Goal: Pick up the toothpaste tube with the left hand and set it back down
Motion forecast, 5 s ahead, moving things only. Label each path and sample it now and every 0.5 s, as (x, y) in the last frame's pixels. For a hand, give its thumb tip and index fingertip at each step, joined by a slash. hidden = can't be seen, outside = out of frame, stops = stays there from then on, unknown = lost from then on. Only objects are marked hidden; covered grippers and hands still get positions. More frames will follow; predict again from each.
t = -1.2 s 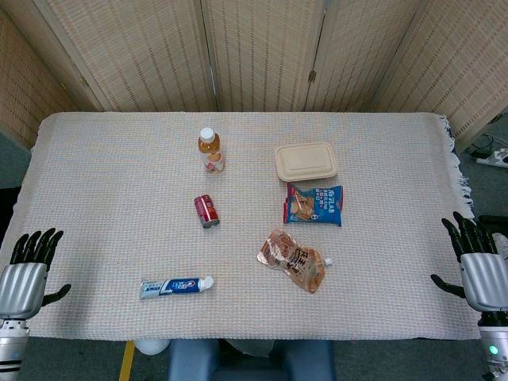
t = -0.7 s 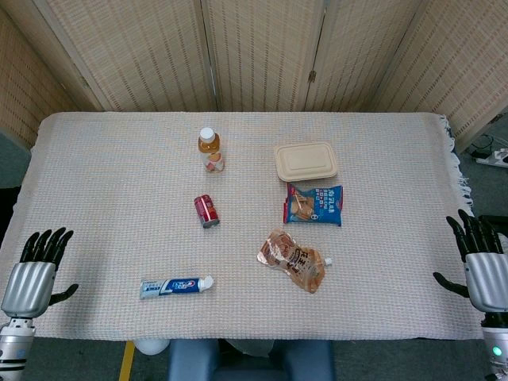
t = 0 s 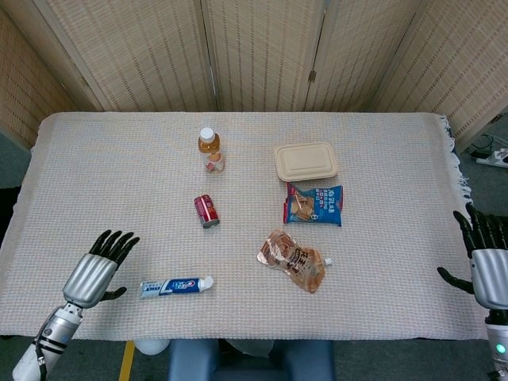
blue and white toothpaste tube: (175, 287) (175, 287) (175, 285) (175, 285) (175, 286) (176, 285) (177, 281) (185, 272) (204, 265) (221, 263) (224, 262)
left robot hand: (126, 289)/(139, 238) (153, 298)/(175, 252) (159, 294)/(181, 251) (164, 291)/(178, 262) (169, 291)/(177, 275) (170, 290)/(176, 277) (172, 286)/(175, 274) (181, 279)/(182, 266) (199, 272)/(201, 259) (215, 270)/(216, 256) (219, 269)/(221, 255)
right robot hand: (437, 268)/(454, 211) (437, 267)/(453, 210) (438, 267)/(455, 211) (439, 268)/(457, 212) (440, 268)/(459, 212) (440, 269)/(458, 212) (432, 269)/(446, 213) (395, 268)/(392, 213) (329, 272)/(303, 223) (285, 287)/(247, 246) (278, 292)/(238, 255)

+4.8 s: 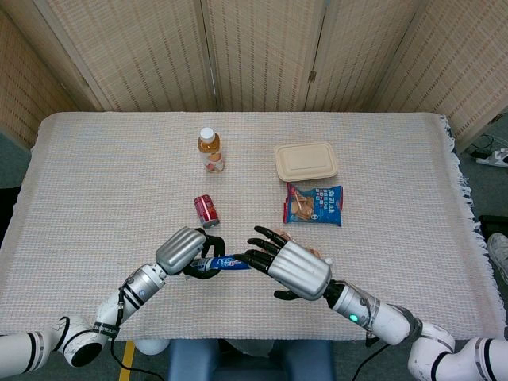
blue and white toothpaste tube: (225, 263) (223, 261) (225, 260) (229, 261) (237, 260) (239, 259) (239, 259) (239, 263) (231, 257) (208, 253) (201, 257)
left robot hand: (220, 269)/(221, 256) (217, 268)/(219, 255) (220, 268)/(221, 255) (226, 269)/(227, 254) (233, 268)/(234, 252) (236, 267)/(237, 252) (235, 267)/(237, 253) (234, 270)/(237, 254) (226, 265)/(228, 250) (202, 260)/(207, 244) (179, 254)/(188, 222)
right robot hand: (275, 294)/(234, 256) (283, 291)/(244, 252) (283, 293)/(246, 250) (268, 304)/(239, 243) (247, 307)/(221, 237) (242, 302)/(217, 235) (242, 302)/(216, 236) (240, 308)/(215, 238) (264, 298)/(242, 220) (288, 280)/(274, 205) (314, 267)/(308, 199)

